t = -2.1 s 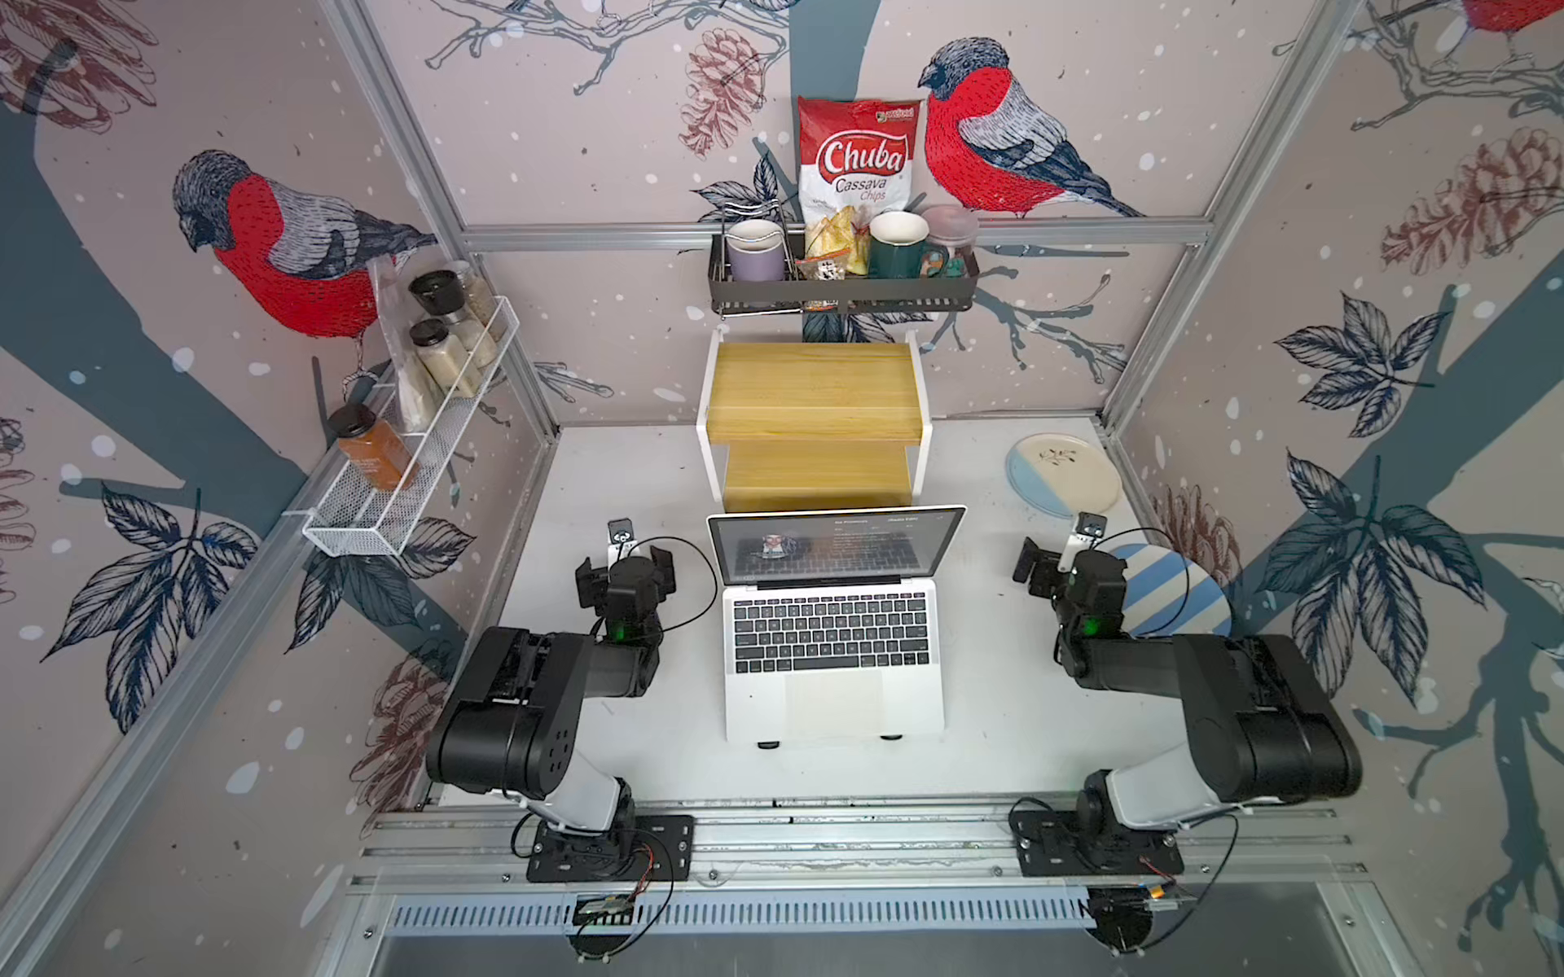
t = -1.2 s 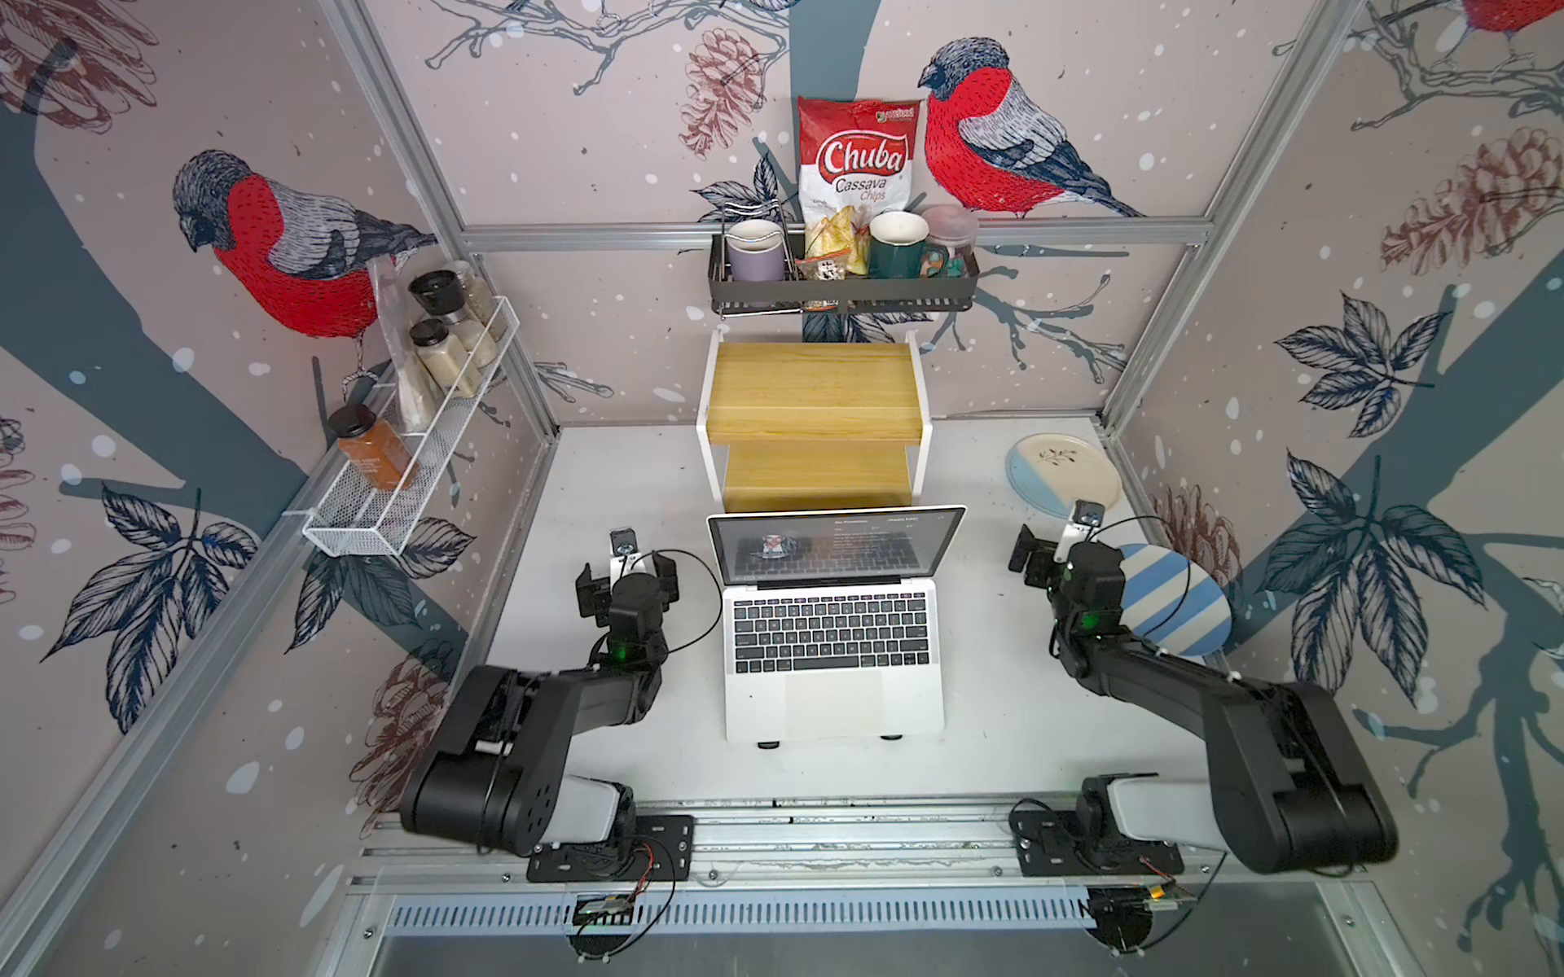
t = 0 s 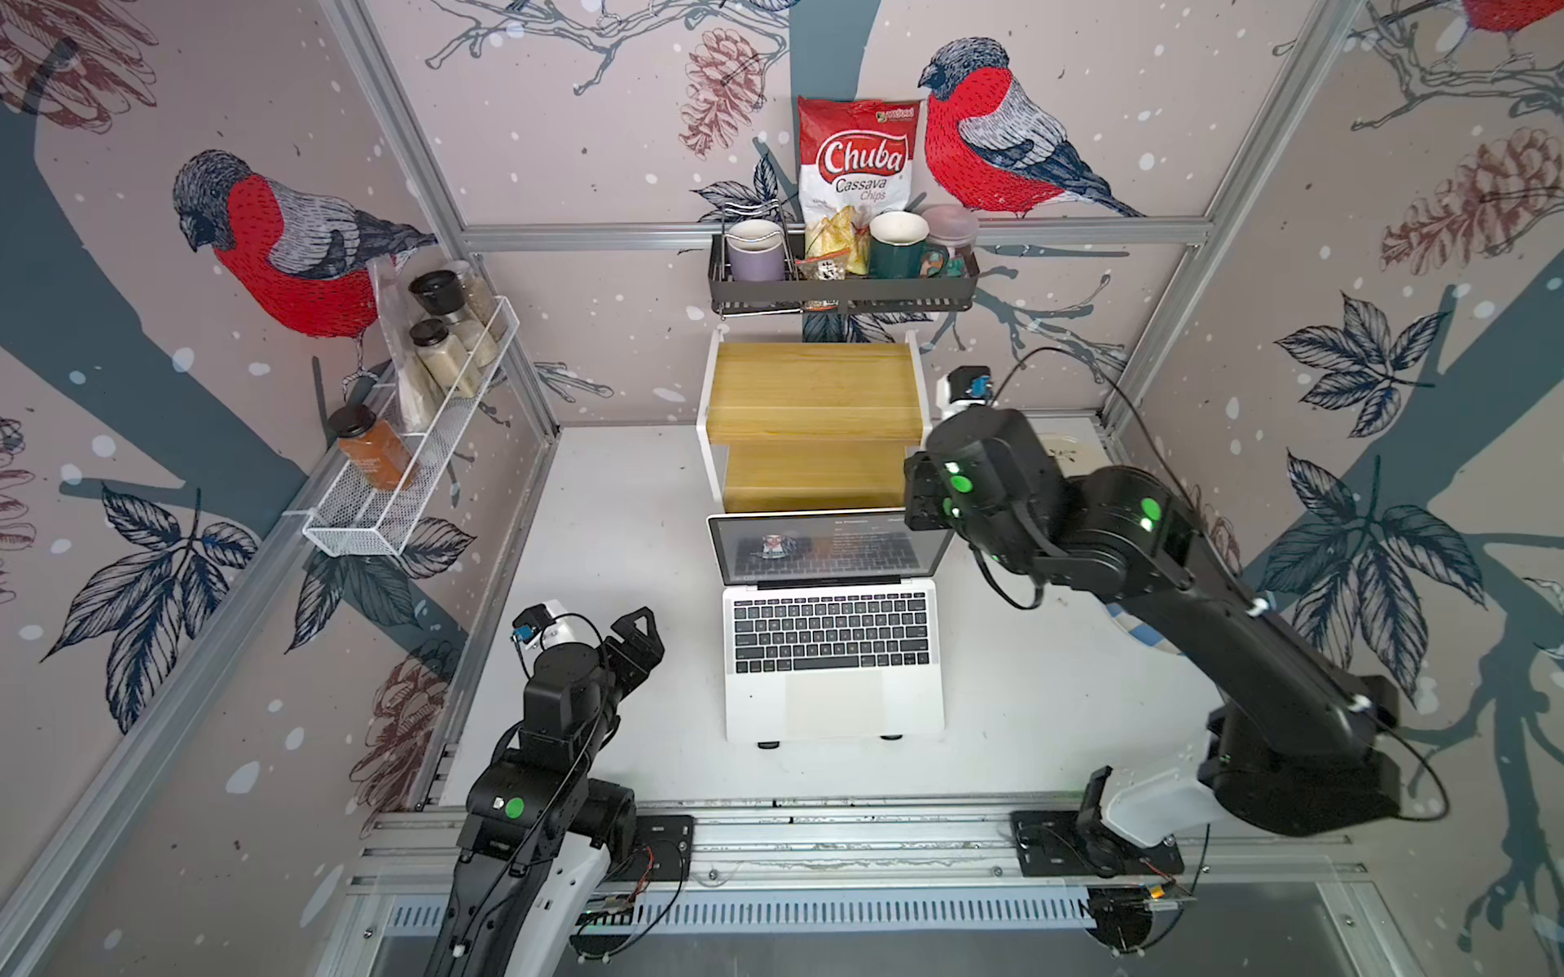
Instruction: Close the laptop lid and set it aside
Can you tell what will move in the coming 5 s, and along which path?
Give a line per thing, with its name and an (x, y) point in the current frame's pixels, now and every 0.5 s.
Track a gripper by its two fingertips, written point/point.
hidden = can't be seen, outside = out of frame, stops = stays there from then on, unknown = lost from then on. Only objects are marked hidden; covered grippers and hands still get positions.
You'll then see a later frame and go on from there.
silver laptop: (833, 625) (833, 625) (833, 633) (833, 652) (833, 655) (833, 657) (833, 659) (833, 659) (833, 659) (829, 662) (819, 667)
left gripper: (623, 620)/(648, 608) (651, 646)/(680, 639) (674, 663)/(705, 658) (692, 664)/(719, 659) (686, 658)/(710, 652) (680, 651)/(701, 645) (675, 645)/(692, 637) (700, 650)/(715, 639) (725, 654)/(739, 641) (740, 654)/(753, 640) (740, 647)/(753, 635)
right gripper: (914, 508)/(958, 513) (880, 510)/(924, 514) (859, 526)/(902, 530) (855, 564)/(897, 567) (872, 588)/(905, 595) (888, 611)/(913, 624) (904, 635)/(921, 652) stops

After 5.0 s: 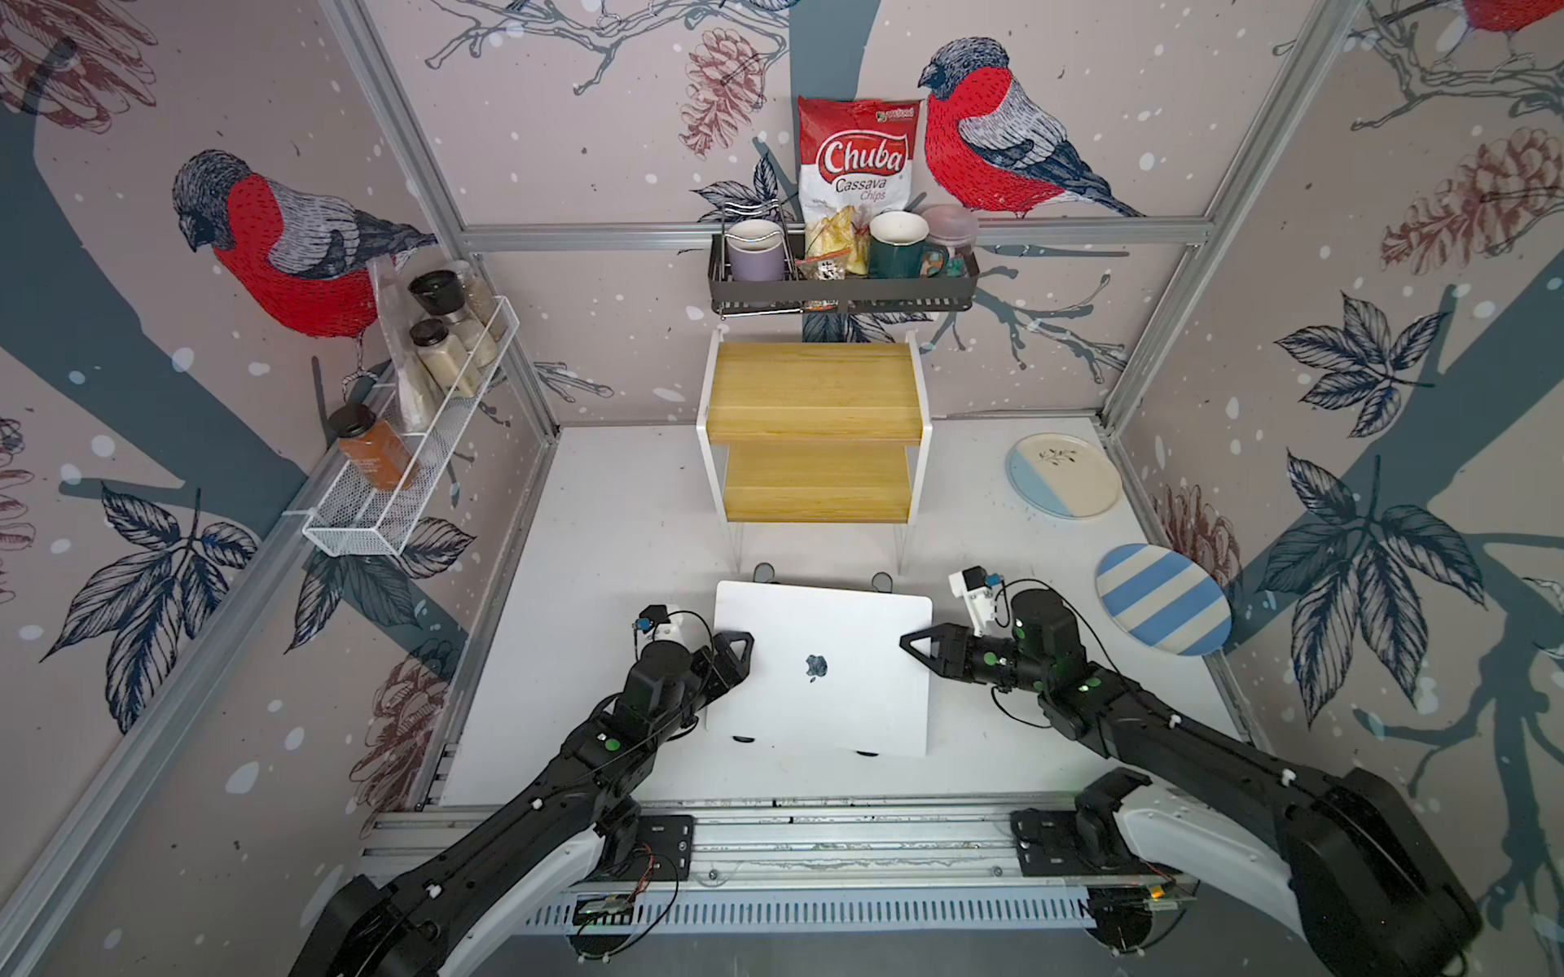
silver laptop: (819, 667) (810, 665) (807, 664) (833, 631) (891, 572) (948, 481) (900, 391) (877, 357) (849, 387) (833, 395) (829, 402)
left gripper: (740, 647)/(753, 635) (738, 642)/(747, 631) (727, 639)/(737, 627) (686, 623)/(695, 603) (657, 612)/(665, 591) (645, 606)/(655, 584) (648, 606)/(658, 584) (643, 606)/(652, 584) stops
right gripper: (899, 640)/(909, 650) (884, 638)/(893, 647) (874, 635)/(884, 643) (908, 609)/(917, 619) (988, 575)/(995, 586) (1056, 508)/(1060, 522) (987, 424)/(992, 438) (931, 396)/(936, 410) (892, 416)/(895, 429) (871, 426)/(873, 438) (866, 439)/(868, 451)

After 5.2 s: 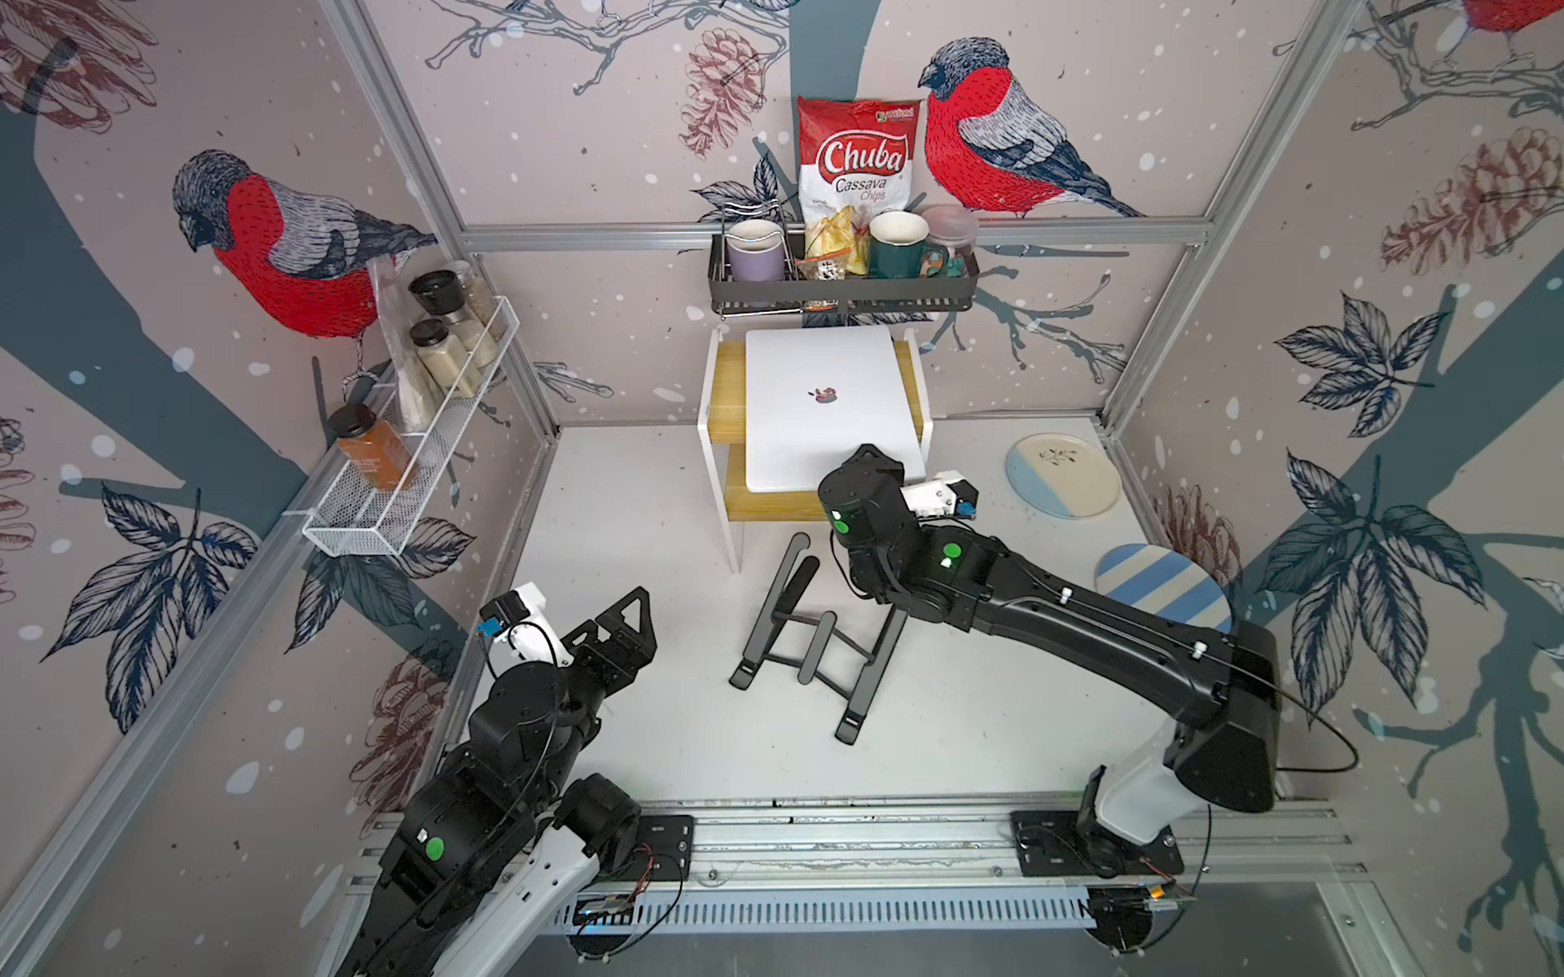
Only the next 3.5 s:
left gripper: (635, 608)/(645, 589) (634, 608)/(644, 588) (632, 608)/(642, 587) (630, 608)/(640, 586) (627, 602)/(642, 580) (603, 586)/(648, 564) (565, 579)/(632, 552) (555, 583)/(625, 557)
right gripper: (865, 445)/(868, 457) (864, 436)/(868, 456) (863, 427)/(868, 455) (863, 418)/(868, 454) (878, 455)/(876, 496) (975, 518)/(978, 584) (1052, 549)/(1079, 563) (1061, 545)/(1109, 543)

